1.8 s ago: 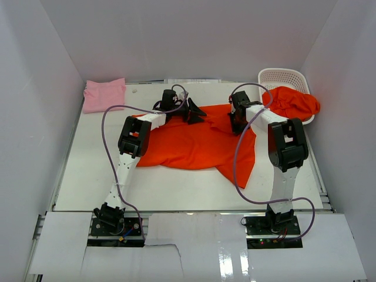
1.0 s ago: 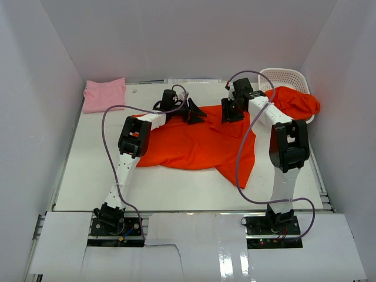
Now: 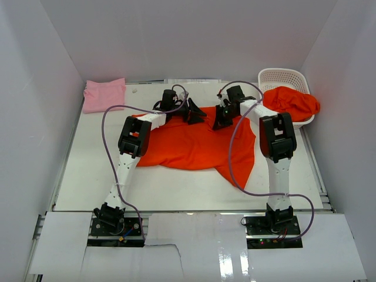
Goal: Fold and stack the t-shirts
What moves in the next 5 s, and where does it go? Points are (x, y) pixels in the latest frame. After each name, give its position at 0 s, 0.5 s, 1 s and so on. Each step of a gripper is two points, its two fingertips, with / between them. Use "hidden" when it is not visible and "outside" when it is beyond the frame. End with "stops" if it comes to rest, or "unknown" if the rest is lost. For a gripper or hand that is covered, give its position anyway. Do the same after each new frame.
orange t-shirt: (200, 142) (200, 142) (198, 146) (197, 147) (197, 146) (197, 144) (196, 129) stops
robot's left gripper: (204, 121)/(207, 116) (204, 121)/(207, 116) (199, 128)/(202, 121) (163, 117)/(166, 111) (153, 140)/(159, 134) (153, 141)/(159, 136) (155, 126)/(161, 120) (154, 127)/(160, 121) (135, 116)/(143, 110) (126, 148)/(131, 140) (122, 141)/(127, 132)
robot's right gripper: (214, 129)/(214, 129) (220, 116)/(225, 117) (232, 111)/(238, 112) (230, 125)/(236, 126) (229, 139)/(235, 140) (227, 137)/(234, 138) (224, 125)/(230, 126) (225, 125)/(232, 126) (230, 128)/(238, 129) (191, 129)/(199, 128) (162, 134)/(168, 134)

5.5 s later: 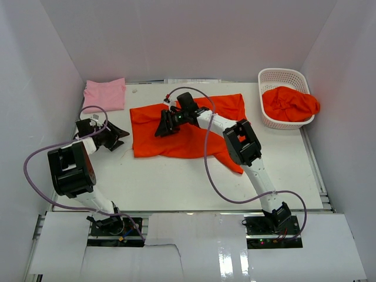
robot's left gripper: (123, 141)/(128, 133) (130, 143)/(135, 135) (134, 144)/(140, 136) (140, 152)/(144, 144) (143, 157)/(147, 149) (132, 157)/(137, 148) (132, 160)/(136, 151) (131, 165)/(137, 155) (138, 174)/(143, 165) (138, 172)/(143, 162) (141, 165)/(144, 160)

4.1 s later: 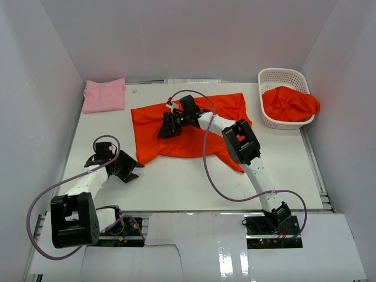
robot's left gripper: (138, 175)/(143, 166) (139, 170)/(144, 161) (141, 164)/(144, 159) (144, 159)/(144, 159) (149, 167)/(149, 167) (149, 165)/(149, 165) (146, 158)/(146, 158) (139, 156)/(139, 156) stops
robot's right gripper: (158, 137)/(163, 138) (159, 137)/(164, 138) (159, 137)/(165, 138) (161, 137)/(167, 137) (178, 131)/(187, 129) (207, 135)/(223, 131) (238, 164)/(255, 165) (241, 173)/(252, 179) (243, 173)/(248, 178) (243, 169)/(248, 174) (242, 166)/(244, 169)

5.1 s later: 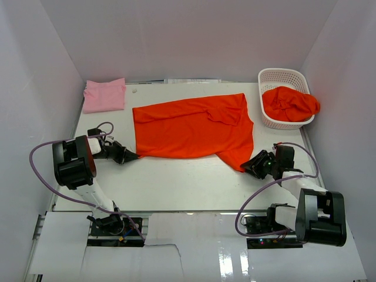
robot's right gripper: (242, 165)/(244, 168) (240, 149)/(243, 153) (239, 136)/(241, 140) (238, 120)/(241, 125) (246, 128)/(252, 132) (240, 140)/(247, 143) (236, 137)/(244, 139) (235, 129)/(242, 126) (243, 134)/(246, 131) (241, 137)/(244, 134) (238, 139)/(240, 136)

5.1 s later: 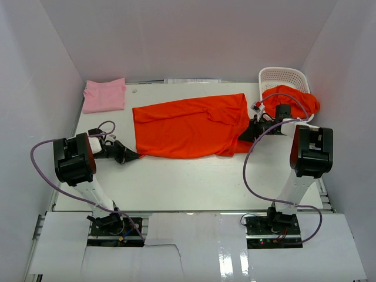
robot's left gripper: (141, 155)/(141, 155) (141, 155)/(141, 155) (140, 155)/(140, 155) (139, 152)/(139, 152) (135, 149)/(135, 149) (136, 151)/(136, 151) (140, 160)/(140, 160) (140, 168)/(143, 161) (142, 178)/(145, 170) (139, 174)/(142, 166) (140, 171)/(142, 163)
robot's right gripper: (237, 138)/(240, 135) (234, 135)/(234, 134) (233, 137)/(233, 137) (237, 127)/(237, 127) (242, 121)/(242, 121) (244, 121)/(244, 121) (244, 124)/(244, 124) stops

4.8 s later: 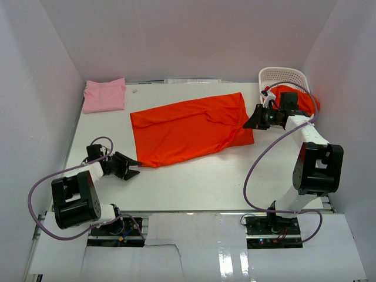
robot's left gripper: (139, 171)/(141, 163) (142, 169)/(143, 164) (142, 166)/(142, 166) (141, 166)/(141, 166) (142, 165)/(142, 165) (142, 170)/(142, 170) (141, 168)/(141, 168) (138, 159)/(138, 159) (134, 146)/(134, 146) (135, 140)/(135, 140) (135, 136)/(135, 136)
robot's right gripper: (243, 126)/(243, 126) (243, 126)/(243, 126) (243, 126)/(243, 126) (251, 127)/(251, 127) (256, 140)/(256, 140) (265, 144)/(265, 144) (262, 139)/(262, 139) (263, 122)/(263, 122) (254, 116)/(254, 116) (247, 106)/(247, 106) (245, 102)/(245, 102)

